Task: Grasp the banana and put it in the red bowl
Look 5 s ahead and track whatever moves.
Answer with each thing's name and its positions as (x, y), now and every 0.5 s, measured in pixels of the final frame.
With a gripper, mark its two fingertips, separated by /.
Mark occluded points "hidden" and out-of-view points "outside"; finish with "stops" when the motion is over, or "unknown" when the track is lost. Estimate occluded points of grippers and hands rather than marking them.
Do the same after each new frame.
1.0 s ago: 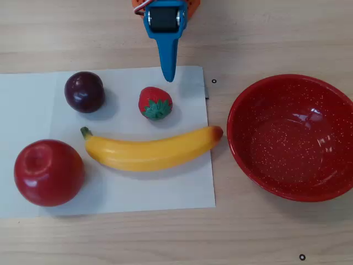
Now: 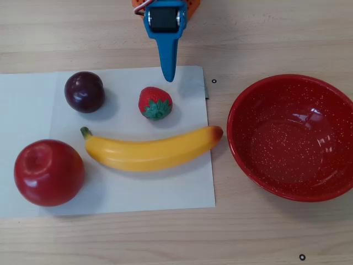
yellow banana: (153, 153) (153, 153) (153, 153) (153, 153) (153, 153) (153, 153) (153, 153) (153, 153) (153, 153) (153, 150) (153, 138)
blue robot gripper: (169, 81)/(169, 78) (166, 59)/(166, 57) (164, 52)/(164, 50) (147, 58)/(148, 56) (144, 89)/(145, 86) (153, 126)/(152, 103) (161, 163)/(160, 120) (170, 200)/(167, 137) (168, 202)/(166, 136) (162, 187)/(162, 135) (157, 166)/(157, 129)

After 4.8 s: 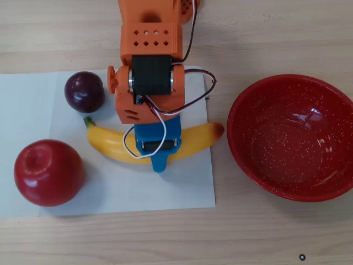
yellow banana: (154, 145) (151, 128) (148, 104) (225, 73) (277, 84) (281, 108) (304, 138) (304, 136) (304, 129) (303, 133) (304, 132)
blue robot gripper: (159, 172)/(159, 135) (155, 158)/(155, 120) (150, 139)/(152, 98) (248, 103)/(232, 73) (311, 103)/(284, 76) (314, 126)/(287, 97) (324, 130)/(281, 94) (295, 91)/(277, 76) (266, 45)/(263, 43) (217, 33)/(216, 31) (205, 70)/(203, 68)

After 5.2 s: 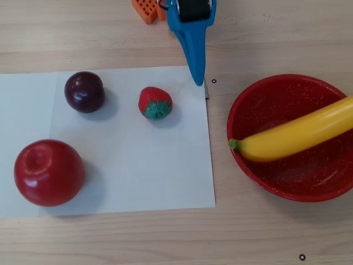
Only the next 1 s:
blue robot gripper: (200, 85)/(198, 82) (180, 90)/(179, 87) (176, 86)/(176, 83)

